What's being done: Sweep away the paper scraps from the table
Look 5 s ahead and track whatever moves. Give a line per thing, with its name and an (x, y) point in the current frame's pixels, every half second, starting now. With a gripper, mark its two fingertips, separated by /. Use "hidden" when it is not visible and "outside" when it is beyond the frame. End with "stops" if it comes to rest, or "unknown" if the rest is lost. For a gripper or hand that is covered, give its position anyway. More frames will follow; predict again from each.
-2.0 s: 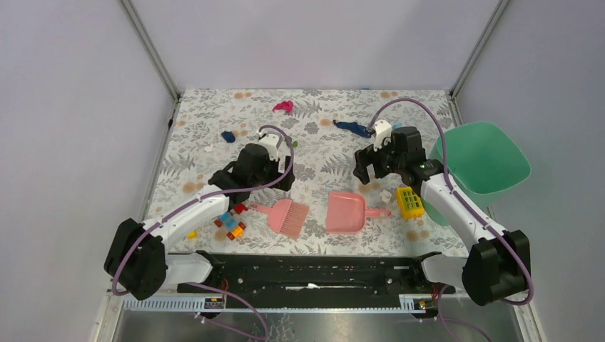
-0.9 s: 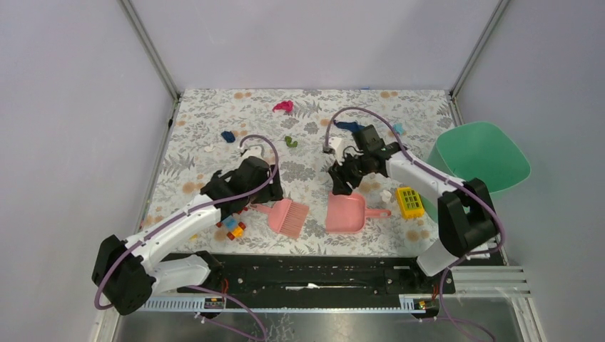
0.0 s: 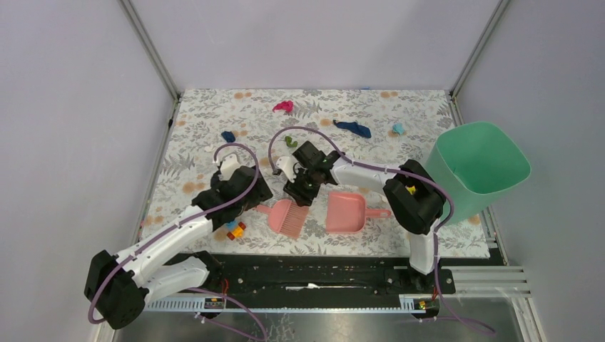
pink hand brush: (285, 216) (285, 216) (299, 209) (304, 206) (304, 206) (304, 206) (304, 206) (305, 206) (308, 205) (313, 207) (317, 209)
robot's left gripper: (246, 199)/(267, 189) (241, 197)/(261, 186) (247, 194)/(268, 183) (250, 195)/(273, 185) (230, 189)/(253, 173) (222, 189)/(244, 171) (222, 189)/(244, 171) (221, 189)/(244, 171) (219, 187)/(241, 169) (232, 185)/(256, 169) (248, 177)/(271, 166)
robot's right gripper: (299, 205)/(303, 194) (303, 203)/(303, 202) (316, 201)/(316, 201) (318, 197)/(322, 187) (288, 187)/(297, 174) (286, 196)/(293, 185) (284, 197)/(292, 186) (285, 202)/(292, 188) (289, 198)/(291, 194) (297, 201)/(299, 197) (295, 199)/(296, 194)

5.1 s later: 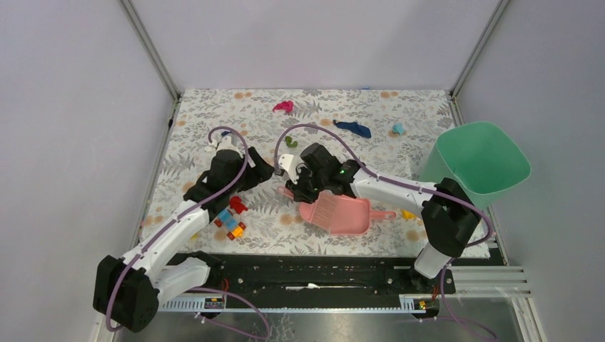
pink hand brush: (318, 209) (319, 209) (320, 209) (318, 210) (317, 212) (321, 214) (329, 217) (331, 218) stops
robot's left gripper: (255, 177)/(273, 168) (280, 184)/(289, 180) (286, 186)/(289, 185) (288, 190)/(289, 190) (295, 189)/(295, 189) (290, 185)/(301, 195) (287, 192)/(303, 204) (282, 184)/(301, 195) (302, 205)/(306, 210) stops
robot's right gripper: (295, 198)/(297, 194) (296, 196)/(298, 191) (297, 196)/(299, 191) (302, 194)/(310, 173) (317, 204)/(316, 186) (318, 205)/(317, 204) (327, 211)/(327, 210) (329, 210)/(329, 210) (328, 210)/(328, 209) (328, 214)/(328, 213) (328, 215)/(328, 215)

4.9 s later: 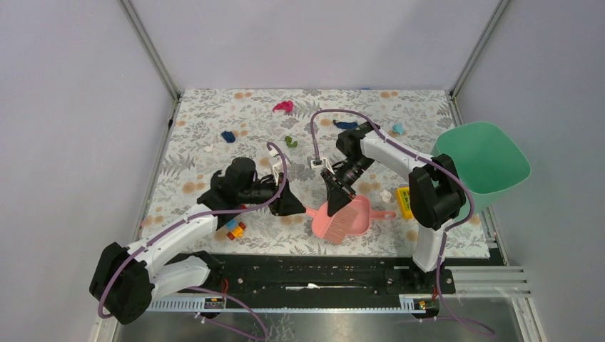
pink hand brush: (332, 221) (331, 220) (320, 205) (306, 191) (305, 193) (292, 176) (261, 167) (235, 181) (234, 193) (241, 197) (252, 199)
pink dustpan: (354, 214) (354, 214) (354, 214) (354, 214) (354, 214) (351, 220) (341, 206) (333, 215) (324, 214) stops
red paper scrap: (237, 205) (237, 205) (237, 205) (237, 205) (237, 205) (237, 205) (237, 205) (237, 205) (241, 206) (249, 207) (263, 208)
robot's left gripper: (305, 207)/(307, 209) (306, 208)/(306, 209) (299, 200)/(300, 200) (289, 183)/(291, 183) (290, 184)/(292, 185) (280, 167)/(282, 167) (255, 157)/(257, 157) (240, 168)/(241, 169) (240, 183)/(242, 183) (251, 187)/(253, 188) (262, 187)/(264, 187)
robot's right gripper: (328, 215)/(328, 214) (329, 215)/(328, 215) (335, 203)/(337, 186) (379, 221)/(381, 199) (382, 227)/(381, 208) (380, 227)/(380, 221) (371, 218)/(372, 212) (364, 226)/(364, 219) (353, 219)/(354, 212) (349, 225)/(351, 209) (355, 225)/(357, 212)

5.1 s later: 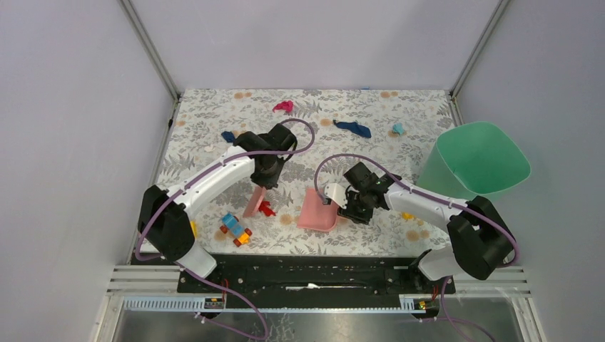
pink hand brush: (255, 199) (297, 193) (285, 183) (240, 167) (233, 167) (239, 170) (276, 178) (302, 172) (303, 156) (314, 163) (333, 176)
pink dustpan: (320, 212) (321, 212) (324, 213) (326, 214) (326, 214) (325, 210) (322, 207) (326, 208) (334, 210) (343, 204) (342, 196)
red paper scrap: (267, 209) (299, 215) (329, 220) (328, 219) (328, 219) (326, 214) (324, 209) (330, 211) (341, 215) (350, 209) (350, 201)
black paper scrap: hidden hidden hidden (218, 180) (218, 180) (237, 182) (283, 191) (317, 203) (330, 210) (340, 203) (343, 200)
small white paper scrap: hidden hidden (269, 171) (269, 171) (269, 171) (269, 171) (297, 176) (320, 179) (321, 179) (321, 179) hidden
robot's left gripper: (266, 187)/(267, 188) (295, 181)/(296, 182) (292, 168)/(293, 168) (246, 151)/(248, 151) (225, 157)/(226, 157) (243, 162)/(245, 163) (279, 168)/(280, 168) (306, 175)/(307, 175) (296, 144)/(298, 144) (316, 148)/(317, 149) (331, 162)/(332, 163)
robot's right gripper: (355, 222)/(356, 214) (355, 219)/(356, 213) (362, 221)/(363, 214) (362, 222)/(363, 215) (362, 222)/(363, 215) (361, 218)/(362, 211) (356, 213)/(358, 206) (356, 214)/(358, 207) (371, 220)/(373, 213) (378, 216)/(381, 209) (376, 213)/(379, 207)

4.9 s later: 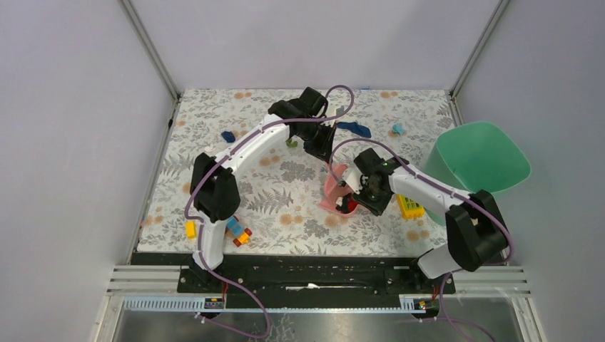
pink hand brush: (335, 178) (324, 163) (312, 149) (319, 155) (359, 177) (366, 183) (333, 171) (312, 160) (328, 168) (349, 186) (345, 180)
pink dustpan: (341, 198) (347, 180) (352, 161) (364, 141) (371, 132) (370, 138) (369, 163) (374, 193) (373, 208) (371, 204) (368, 197)
red paper scrap: (349, 203) (355, 186) (361, 170) (372, 151) (378, 142) (377, 148) (377, 172) (383, 199) (382, 212) (379, 208) (375, 201)
black paper scrap: (342, 202) (347, 184) (352, 167) (362, 147) (369, 137) (368, 144) (368, 168) (373, 197) (371, 210) (370, 206) (368, 199)
small white paper scrap: hidden hidden hidden (351, 139) (359, 128) (357, 134) (355, 161) (357, 194) (353, 206) (361, 202) (358, 195)
crumpled white paper scrap: hidden hidden hidden (386, 196) (386, 196) hidden (355, 189) (350, 191) (349, 191) (365, 194) (363, 187)
robot's left gripper: (331, 162)/(332, 163) (332, 140)/(333, 141) (311, 114)/(313, 114) (299, 149)/(300, 149) (345, 168)/(346, 167) (351, 178)/(352, 177) (300, 161)/(301, 160) (298, 142)/(299, 142) (322, 150)/(323, 150) (345, 169)/(347, 169) (340, 162)/(341, 163)
robot's right gripper: (376, 214)/(379, 207) (385, 206)/(389, 199) (387, 199)/(392, 193) (390, 172)/(396, 167) (393, 165)/(400, 161) (392, 169)/(399, 165) (395, 191)/(401, 186) (408, 215)/(412, 209) (410, 230)/(413, 224) (403, 223)/(407, 218) (396, 218)/(400, 212)

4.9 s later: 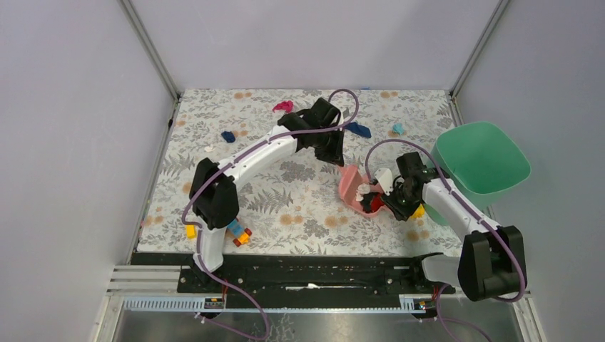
pink hand brush: (348, 183) (332, 163) (302, 172) (292, 176) (297, 174) (299, 176) (301, 178) (302, 181) stops
pink dustpan: (369, 198) (362, 188) (360, 163) (366, 142) (379, 125) (418, 124) (461, 127) (494, 143) (509, 154) (522, 153) (529, 149)
red paper scrap: (376, 202) (372, 195) (370, 172) (375, 152) (388, 136) (425, 134) (467, 137) (501, 152) (514, 162) (521, 154) hidden
black paper scrap: (369, 200) (363, 193) (361, 169) (366, 148) (379, 132) (416, 129) (458, 132) (492, 147) (505, 158) (513, 157) (487, 173)
small white paper scrap: (359, 197) (354, 187) (350, 163) (354, 143) (366, 126) (402, 123) (445, 124) (479, 139) (485, 158) (470, 178) hidden
crumpled white paper scrap: (364, 189) (358, 180) (358, 154) (365, 133) (381, 115) (425, 113) (472, 116) (503, 132) (504, 142) hidden hidden
robot's left gripper: (342, 164)/(343, 164) (325, 147)/(326, 148) (276, 166)/(277, 166) (280, 165)/(282, 165) (283, 165)/(284, 165) (285, 166)/(286, 166) (286, 168)/(287, 168) (287, 170)/(289, 170) stops
robot's right gripper: (398, 218)/(402, 213) (391, 212)/(396, 207) (388, 201)/(392, 196) (392, 170)/(397, 165) (407, 159)/(414, 154) (437, 156)/(445, 152) (485, 168)/(495, 165) (524, 182)/(535, 178) (556, 187)/(566, 181) (587, 181)/(597, 172) (589, 178)/(597, 168)

